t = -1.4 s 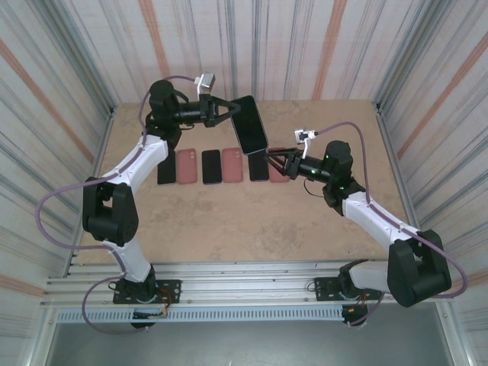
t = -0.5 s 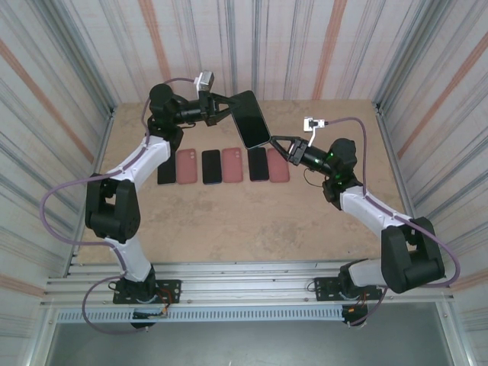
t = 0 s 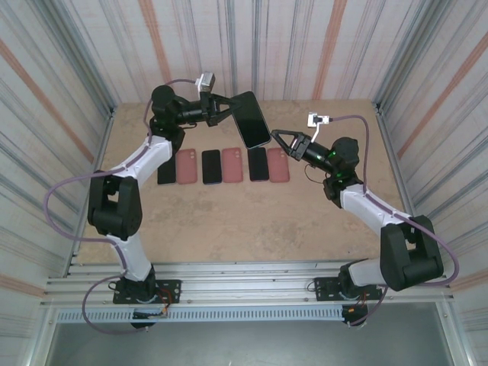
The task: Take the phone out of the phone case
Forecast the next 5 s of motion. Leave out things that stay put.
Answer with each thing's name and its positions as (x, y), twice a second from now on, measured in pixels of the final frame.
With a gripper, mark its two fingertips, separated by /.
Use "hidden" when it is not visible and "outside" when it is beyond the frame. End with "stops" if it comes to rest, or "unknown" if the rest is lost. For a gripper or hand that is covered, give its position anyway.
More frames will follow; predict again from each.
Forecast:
black phone: (250, 120) (251, 119) (252, 118) (251, 119) (251, 117) (251, 111) (252, 105) (250, 103) stops
black phone case: (250, 120) (251, 119) (252, 118) (251, 120) (251, 118) (251, 112) (252, 106) (250, 104) stops
robot's left gripper: (240, 105)/(240, 104) (240, 101)/(239, 100) (241, 102)/(241, 101) (242, 106)/(242, 103) (241, 111)/(240, 101) (236, 113)/(237, 100) (235, 122)/(238, 110) (245, 130)/(247, 121) (247, 129)/(248, 120) (246, 125)/(246, 116) (241, 121)/(241, 113)
robot's right gripper: (273, 132)/(275, 132) (270, 133)/(272, 133) (260, 132)/(262, 133) (258, 132)/(258, 132) (256, 130)/(256, 131) (254, 122)/(254, 122) (255, 119)/(255, 119) (251, 115)/(252, 116) stops

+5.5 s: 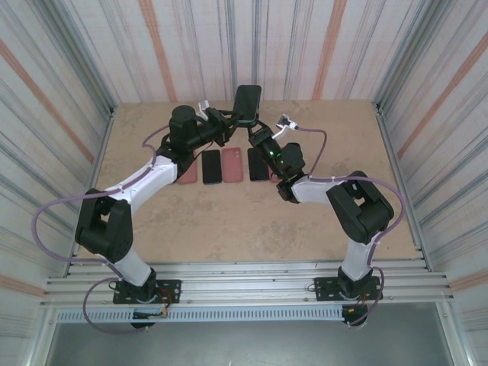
black phone: (246, 104) (246, 103) (256, 110) (258, 96) (255, 95) (261, 104) (284, 129) (299, 148) (304, 153) (309, 158) (309, 162)
black phone case: (246, 106) (246, 107) (256, 115) (257, 102) (268, 110) (291, 120) (319, 128) (331, 135) (329, 142) (327, 149) (327, 156)
robot's left gripper: (241, 116)/(241, 112) (242, 112)/(242, 110) (249, 118)/(249, 116) (254, 106)/(255, 104) (254, 106)/(254, 105) (254, 111)/(254, 109) (279, 141)/(280, 139) (298, 162)/(299, 161) (301, 162)/(302, 161) (307, 167)/(308, 165) (305, 175)/(312, 168)
robot's right gripper: (247, 116)/(248, 116) (249, 117)/(249, 117) (260, 126)/(260, 126) (258, 114)/(258, 114) (266, 119)/(266, 119) (291, 132)/(291, 132) (332, 137)/(332, 137) (334, 143)/(334, 144) (332, 149)/(333, 149) (331, 155)/(331, 156) (331, 162)/(331, 162)

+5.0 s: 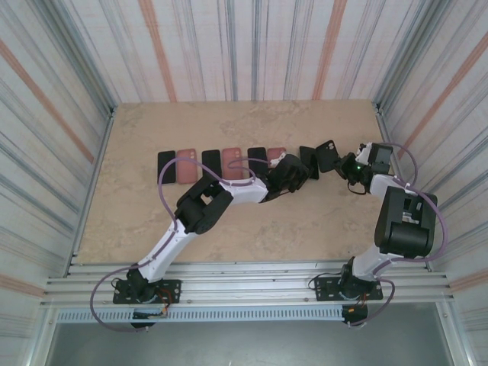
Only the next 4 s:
robot's left gripper: (306, 175)/(312, 168) (304, 178)/(312, 169) (302, 180)/(311, 170) (302, 176)/(312, 166) (301, 168)/(314, 157) (273, 146)/(295, 145) (198, 154)/(221, 159) (158, 171)/(183, 174) (153, 168)/(177, 169)
robot's right gripper: (331, 162)/(331, 162) (332, 166)/(333, 166) (331, 167)/(334, 171) (333, 165)/(338, 172) (333, 168)/(344, 179) (321, 151)/(342, 158) (315, 157)/(340, 160) (326, 173)/(350, 177) (322, 168)/(346, 169)

